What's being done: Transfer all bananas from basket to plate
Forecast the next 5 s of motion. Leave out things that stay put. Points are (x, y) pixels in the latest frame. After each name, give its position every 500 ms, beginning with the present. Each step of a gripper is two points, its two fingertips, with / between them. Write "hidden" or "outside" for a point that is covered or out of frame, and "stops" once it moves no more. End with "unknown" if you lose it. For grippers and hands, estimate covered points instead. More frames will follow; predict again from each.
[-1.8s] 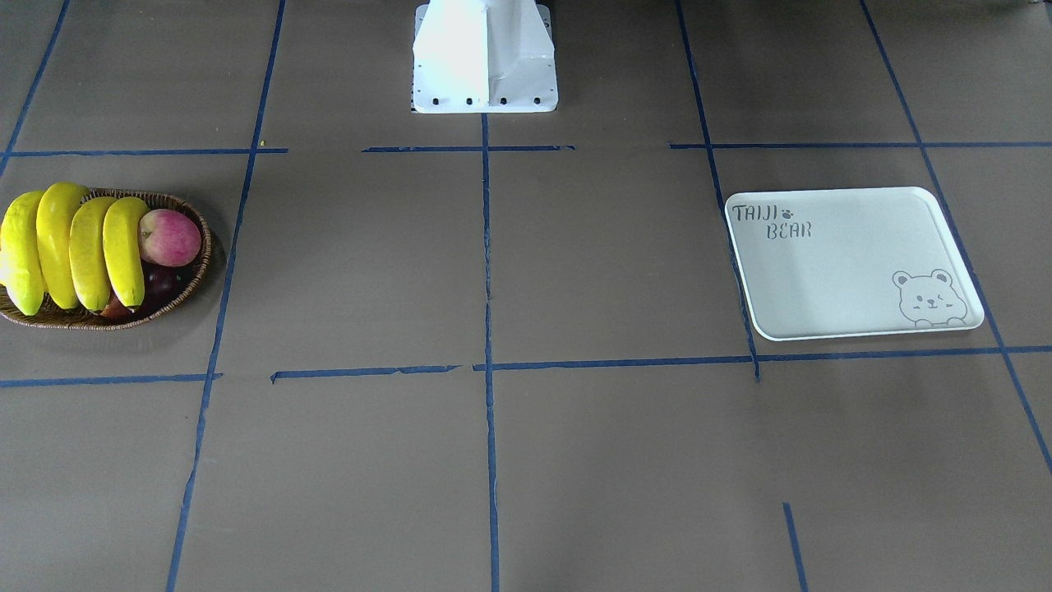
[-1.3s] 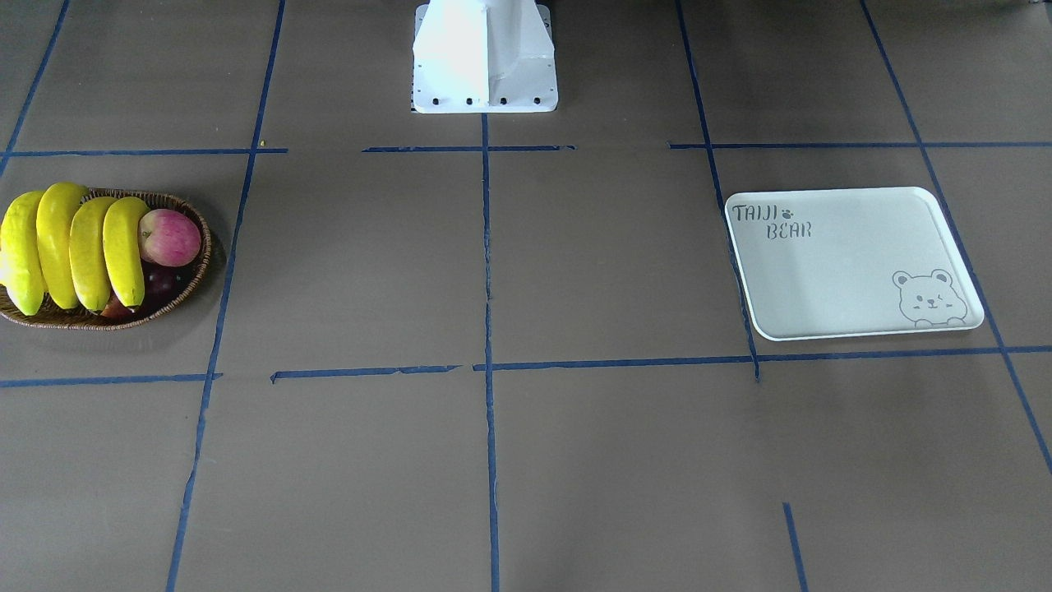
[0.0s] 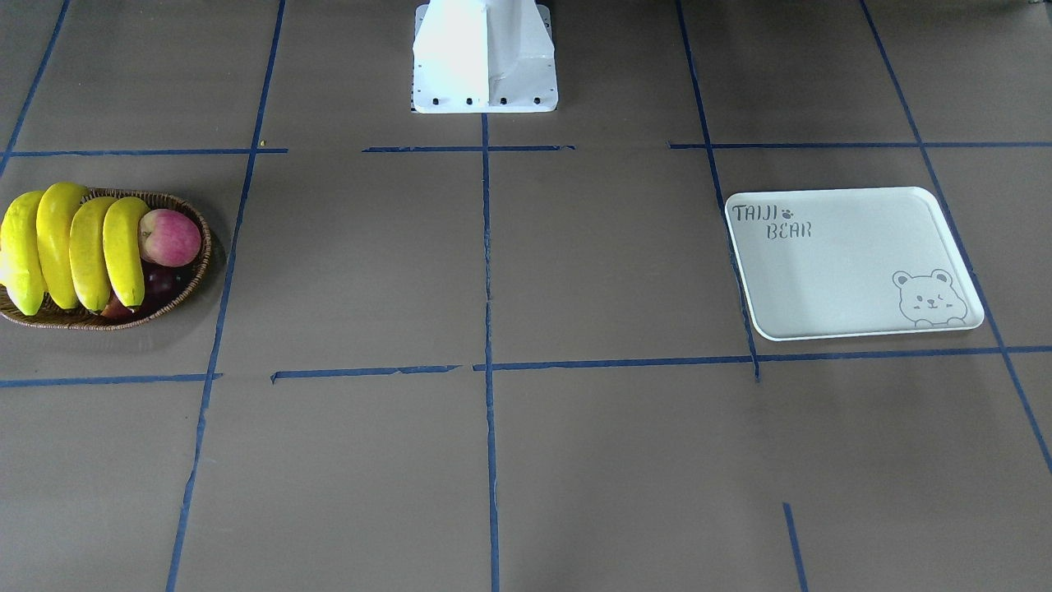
robot's right gripper: outside outside outside outside (5, 201)/outside (19, 212)/outside (24, 214)/outside (32, 214)/outside (33, 215)/outside (38, 217)/outside (43, 220)/(4, 227)

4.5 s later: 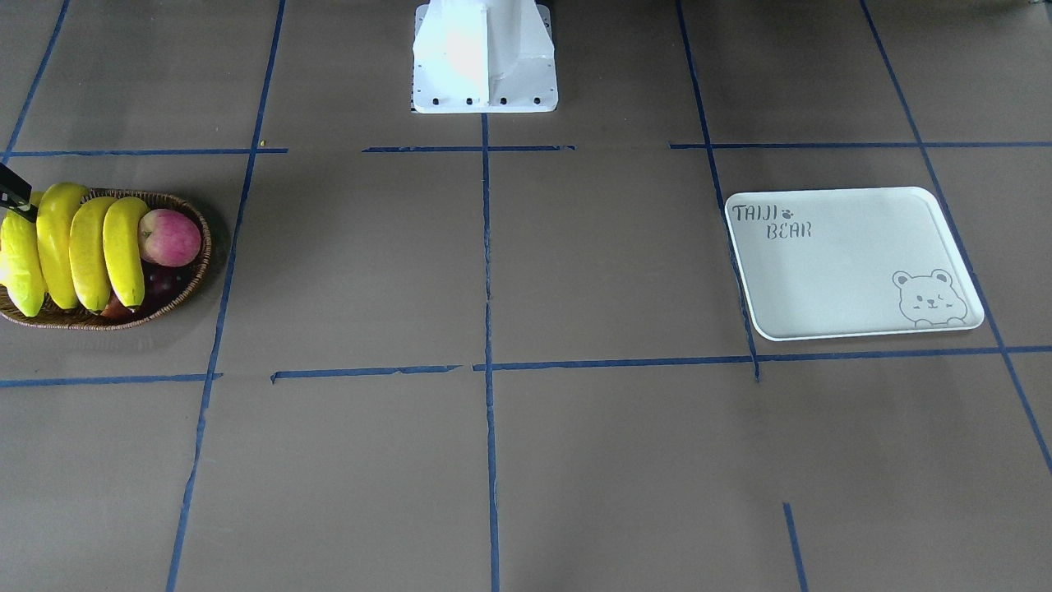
slender yellow banana: (21, 253) (19, 257) (13, 247) (6, 221) (26, 252) (83, 267) (268, 229) (412, 196) (446, 177) (479, 158) (490, 152)
robot's left gripper: outside outside outside outside outside (971, 258)/(926, 257) (816, 276)/(782, 273) (675, 231)/(643, 218) (574, 183)/(534, 158) (518, 171)/(476, 143) (506, 167)/(464, 141)
robot's right gripper: (38, 217)/outside (43, 220)/(4, 227) (29, 223)/(6, 227) outside outside (161, 221)/(135, 226) (337, 201)/(315, 208) (443, 147)/(423, 158) (488, 122)/(469, 134) (500, 114)/(481, 127) (501, 112)/(482, 126)

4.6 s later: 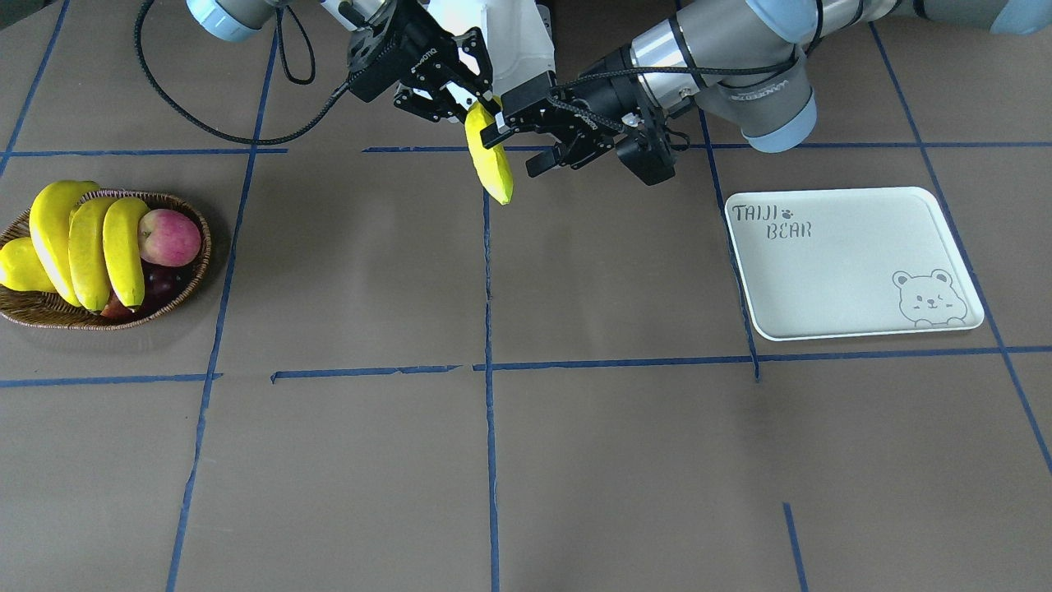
slender yellow banana: (488, 153) (490, 152) (492, 152) (501, 158) (557, 175) (687, 201) (817, 226) (912, 248) (912, 259) stops
robot's left gripper: (514, 170)/(471, 143) (504, 165)/(462, 139) (486, 158)/(461, 143) (483, 156)/(467, 146) (525, 201)/(508, 196) (693, 272)/(676, 273) (874, 268)/(856, 271) (912, 261)/(895, 264) (921, 264)/(904, 269) (940, 261)/(896, 271) (915, 233)/(864, 242)
robot's right gripper: (500, 113)/(481, 126) (501, 112)/(482, 125) (503, 111)/(484, 124) (509, 101)/(473, 127) (507, 80)/(455, 119) (457, 111)/(402, 142) (399, 154)/(337, 174) (390, 160)/(327, 180) (388, 161)/(324, 181) (379, 165)/(316, 184) (275, 178)/(209, 196)

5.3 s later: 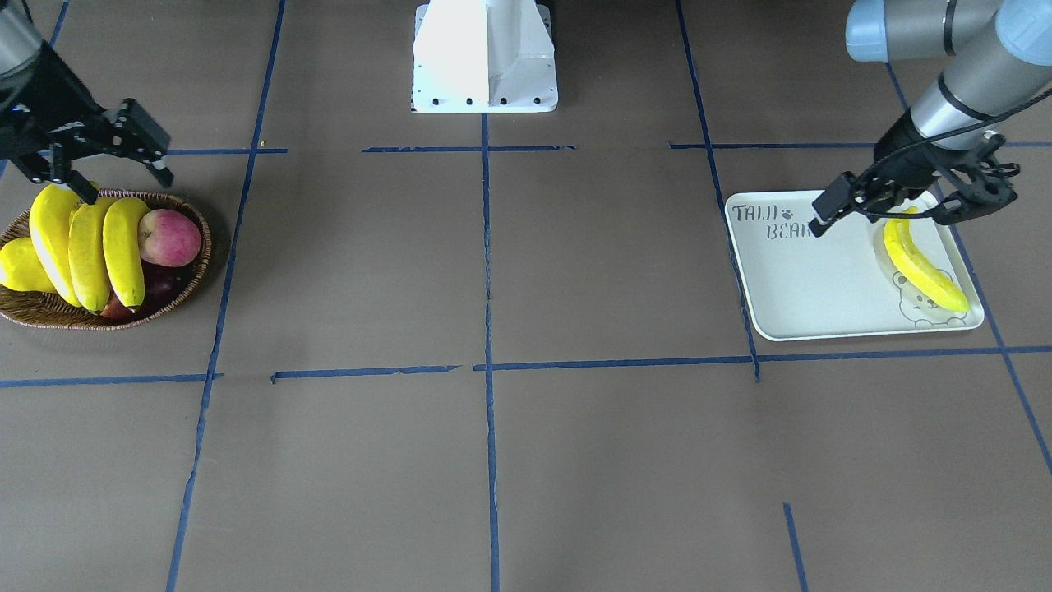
thick yellow banana: (54, 240) (54, 240) (54, 240) (54, 240) (54, 240) (54, 240) (54, 240) (38, 226) (9, 199) (37, 231) (75, 272)
robot's left gripper: (862, 220)/(811, 232) (743, 209)/(693, 223) (708, 204)/(658, 218) (703, 202)/(653, 216) (702, 202)/(653, 216) (701, 202)/(652, 216) (701, 202)/(652, 215) (701, 200)/(651, 214) (700, 198)/(650, 211) (683, 195)/(632, 206) (632, 181)/(587, 183)
robot's right gripper: (165, 183)/(96, 199) (61, 164)/outside (47, 178)/outside (46, 197)/outside (52, 207)/(4, 207) (70, 207)/(21, 208) (69, 210)/(27, 210) (61, 215)/(40, 215) outside (25, 219)/(1, 225) (240, 228)/(215, 237)

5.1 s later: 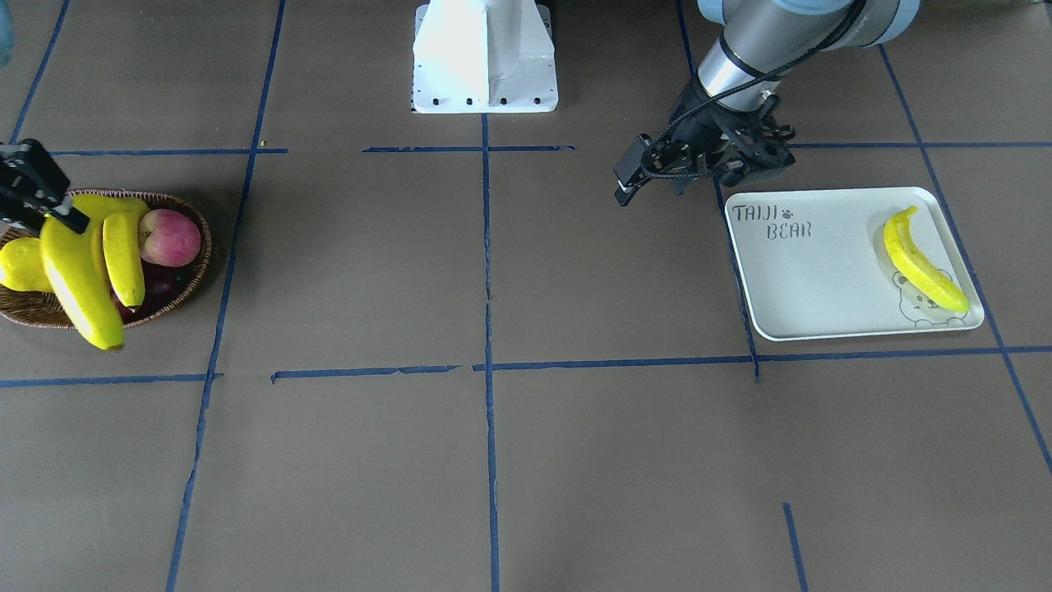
thick yellow banana: (79, 276) (244, 232) (408, 188) (496, 163) (498, 159) (501, 156) (580, 179) (697, 215) (805, 246) (858, 245) (867, 251)
robot's left gripper: (627, 178)/(583, 180) (580, 173)/(540, 177) (549, 185)/(508, 194) (524, 174)/(480, 182) (501, 168)/(467, 173) (494, 175)/(476, 177) (515, 204)/(498, 208) (657, 265)/(639, 270) (806, 266)/(786, 271) (859, 265)/(840, 272) (885, 269)/(866, 277)
robot's right gripper: (265, 224)/(239, 233) (429, 166)/(404, 178) (490, 129)/(465, 142) (497, 123)/(472, 136) (499, 118)/(474, 131) (504, 106)/(464, 127) (507, 75)/(448, 110) (466, 57)/(402, 89) (413, 87)/(348, 111) (404, 100)/(338, 122) (403, 103)/(337, 124)

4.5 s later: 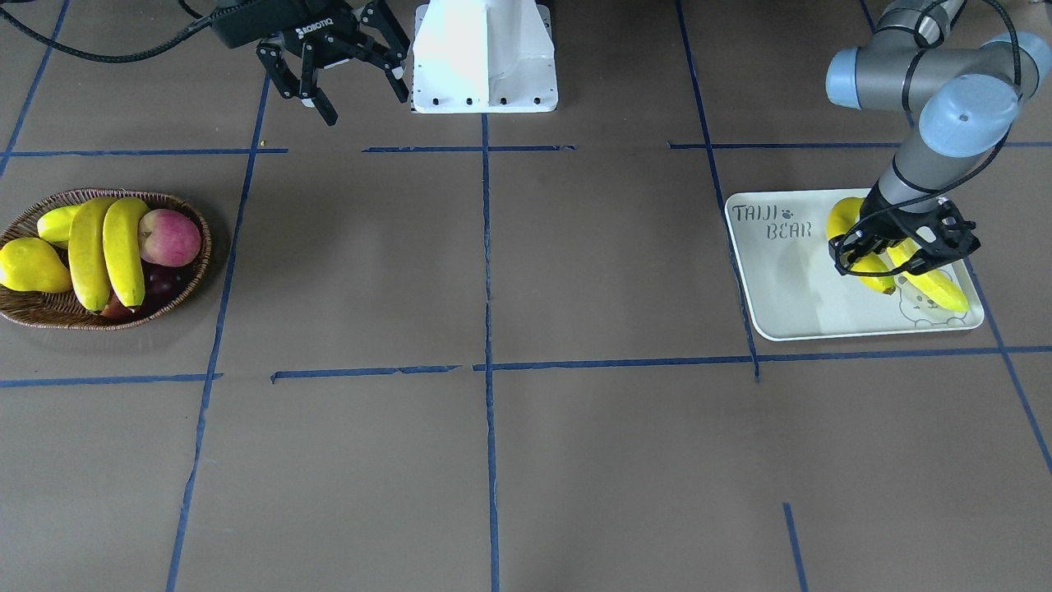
thick yellow banana: (858, 245) (867, 251) (876, 257) (885, 263) stops
robot's left gripper: (859, 264)/(840, 272) (885, 269)/(866, 277) (902, 262)/(852, 280) (851, 240)/(798, 256) (751, 222)/(699, 241) (665, 198)/(614, 215) (631, 194)/(580, 203) (616, 196)/(568, 198) stops
robot's right gripper: (404, 100)/(338, 122) (403, 103)/(337, 124) (373, 119)/(306, 133) (243, 138)/(170, 147) (130, 132)/(51, 145) (99, 172)/(26, 189) (93, 206)/(28, 219) (91, 217)/(33, 227) (104, 207)/(53, 215) (112, 205)/(69, 214) (109, 203)/(68, 212)

